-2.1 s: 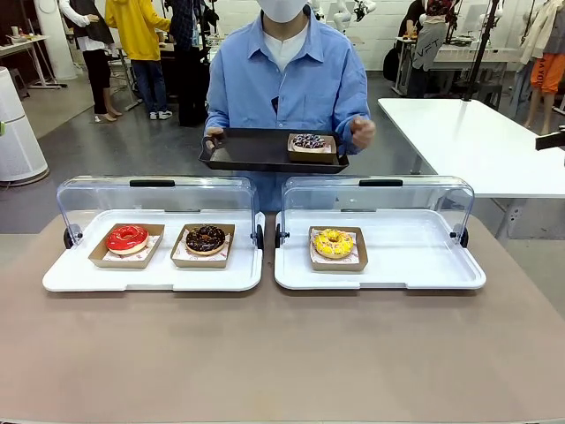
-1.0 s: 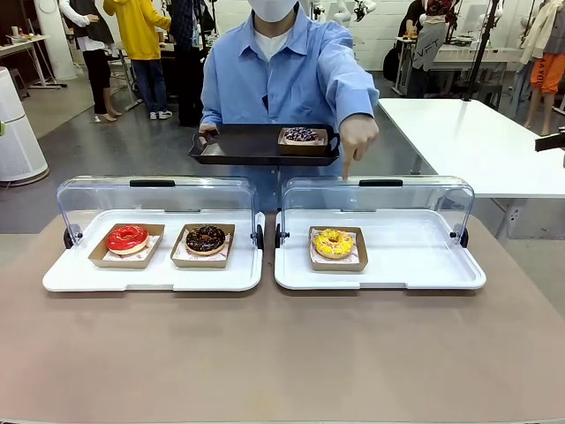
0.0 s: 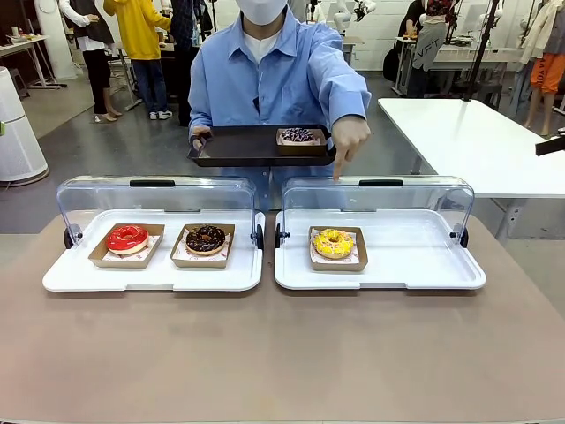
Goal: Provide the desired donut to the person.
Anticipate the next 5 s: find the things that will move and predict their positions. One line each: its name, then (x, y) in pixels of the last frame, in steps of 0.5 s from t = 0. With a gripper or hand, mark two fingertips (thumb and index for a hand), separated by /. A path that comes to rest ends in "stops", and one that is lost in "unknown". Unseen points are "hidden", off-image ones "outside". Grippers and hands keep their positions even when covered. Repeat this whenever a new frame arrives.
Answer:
black serving tray: (262, 146) (264, 146) (270, 147) stops
sprinkled chocolate donut in paper box: (301, 141) (305, 141) (311, 143) stops
hand on the left: (209, 129)/(201, 146) (214, 129)/(205, 145) (222, 128)/(212, 144) (224, 127)/(214, 143) stops
robot's right gripper: (537, 150)/outside (503, 127)/(543, 153) (419, 162)/(449, 194) (389, 203)/(403, 230) (385, 202)/(398, 226) (386, 202)/(399, 227) (368, 223)/(377, 252) (353, 248)/(359, 277) (347, 242)/(353, 270) (348, 247)/(355, 273) (347, 248)/(355, 274)

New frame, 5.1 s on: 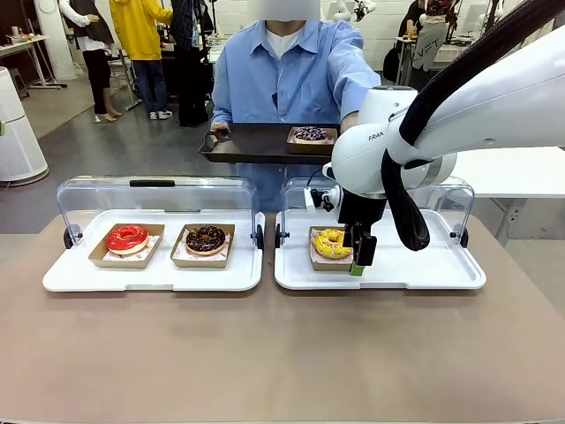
yellow donut in paper box: (338, 248) (338, 248) (338, 248) (338, 248) (338, 248) (338, 248) (338, 249) (338, 250) (333, 256) (340, 250) (342, 225)
hand on the right: (343, 145)/(340, 176) (343, 144)/(339, 174) (342, 144)/(338, 173) (340, 145)/(336, 174) (336, 146)/(331, 172) (339, 146)/(328, 163) (342, 145)/(330, 155) (350, 136)/(349, 150) (339, 134)/(346, 147) stops
robot's right gripper: (347, 248)/(354, 274) (356, 248)/(361, 275) (359, 252)/(363, 279) (359, 251)/(362, 277) (358, 252)/(360, 278) (358, 268)/(358, 273) (358, 270)/(358, 272) (358, 270)/(358, 270) (353, 270)/(353, 270) (366, 269)/(366, 270) (391, 212)/(391, 213)

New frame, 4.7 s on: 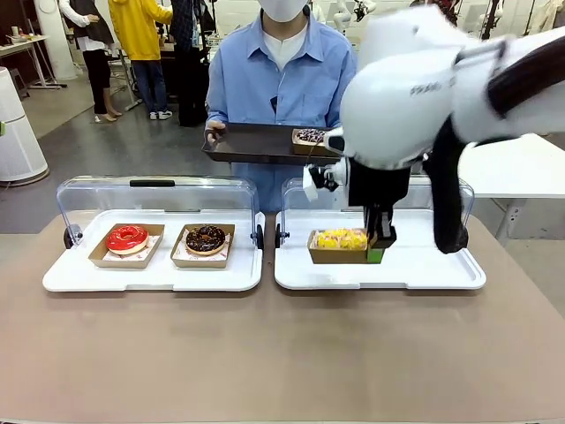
yellow donut in paper box: (344, 246) (341, 211) (337, 176) (334, 141) (334, 144) (334, 146) (324, 144) (277, 136) (230, 128) (235, 143) (238, 155)
black serving tray: (275, 144) (276, 144) (277, 143) (278, 143) (274, 156) (271, 167) stops
sprinkled chocolate donut in paper box: (316, 142) (317, 141) (318, 140) (320, 140) (320, 153) (319, 163) stops
hand on the left: (224, 126)/(215, 140) (222, 126)/(212, 140) (220, 126)/(209, 140) (217, 126)/(207, 140) (209, 137)/(199, 153) (203, 146)/(193, 163) (201, 146)/(192, 162) (200, 145)/(191, 162) (199, 145)/(191, 162) (201, 143)/(193, 160) (202, 141)/(194, 158)
hand on the right: (340, 132)/(348, 145) (340, 130)/(349, 144) (340, 128)/(351, 143) (340, 126)/(352, 141) (347, 141)/(354, 158) (352, 152)/(356, 172) (351, 150)/(355, 172) (348, 146)/(355, 173) (345, 141)/(356, 174) stops
robot's right gripper: (375, 255)/(375, 256) (393, 176)/(393, 176) (363, 155)/(363, 155) (366, 150)/(366, 150) (366, 151)/(367, 151) (366, 151)/(367, 151) (362, 142)/(362, 142) (287, 96)/(288, 97) (256, 133)/(256, 134) (259, 156)/(259, 157) (261, 160)/(261, 160)

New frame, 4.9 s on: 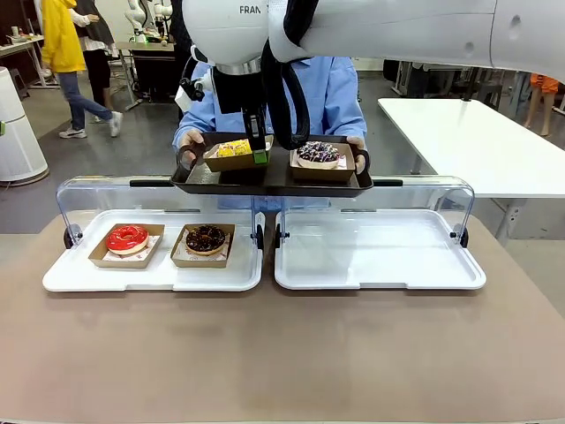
yellow donut in paper box: (238, 155) (236, 158) (233, 163) (233, 162) (232, 162) (230, 162) (230, 161) (239, 149) (280, 140) (353, 136) (412, 129)
black serving tray: (272, 165) (271, 164) (270, 164) (270, 163) (269, 163) (267, 164) (267, 163) (273, 152) (305, 143) (360, 135) (409, 125)
sprinkled chocolate donut in paper box: (322, 162) (321, 161) (320, 161) (319, 161) (318, 160) (316, 160) (315, 159) (318, 148) (343, 137) (390, 126) (416, 114)
hand on the left: (202, 141)/(194, 158) (202, 141)/(194, 158) (200, 141)/(192, 158) (200, 140)/(192, 158) (199, 141)/(191, 158) (197, 142)/(189, 159) (196, 141)/(188, 158) (205, 132)/(198, 148) (241, 128)/(240, 144) (304, 131)/(312, 144) (371, 132)/(385, 141)
hand on the right: (348, 139)/(358, 170) (347, 137)/(356, 169) (345, 137)/(355, 169) (344, 137)/(355, 168) (343, 137)/(353, 168) (340, 137)/(351, 168) (339, 137)/(350, 168) (339, 131)/(350, 156) (354, 122)/(365, 140) (380, 113)/(391, 121) (388, 105)/(401, 108)
robot's right gripper: (261, 160)/(261, 161) (257, 162)/(258, 167) (251, 155)/(252, 170) (251, 148)/(252, 172) (262, 141)/(265, 167) (359, 113)/(369, 142) (413, 149)/(423, 178) (412, 148)/(421, 177) (412, 148)/(421, 177) (412, 147)/(421, 175) (473, 123)/(491, 137)

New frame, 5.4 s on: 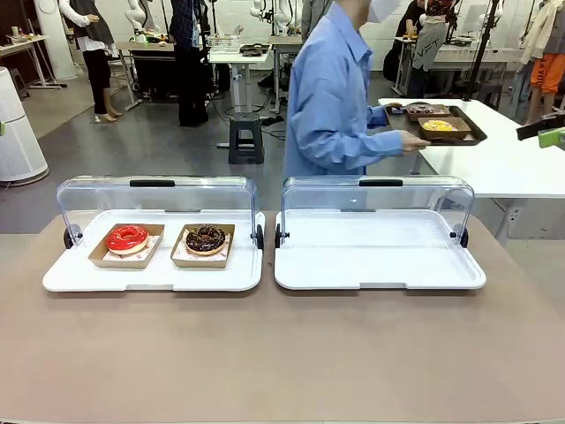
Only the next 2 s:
yellow donut in paper box: (444, 128) (478, 142) (496, 157) stops
black serving tray: (435, 125) (466, 139) (483, 153) (486, 157) (486, 157)
sprinkled chocolate donut in paper box: (427, 113) (451, 127) (466, 140) (470, 143) (470, 143)
hand on the left: (423, 140)/(430, 144) (472, 157)/(469, 162) (494, 171)/(490, 178) stops
hand on the right: (393, 104)/(403, 107) (425, 116)/(423, 122) (442, 129)/(437, 134) (446, 132)/(441, 138) (446, 132)/(441, 138)
robot's right gripper: (517, 134)/(537, 139) (537, 137)/outside (541, 132)/outside stops

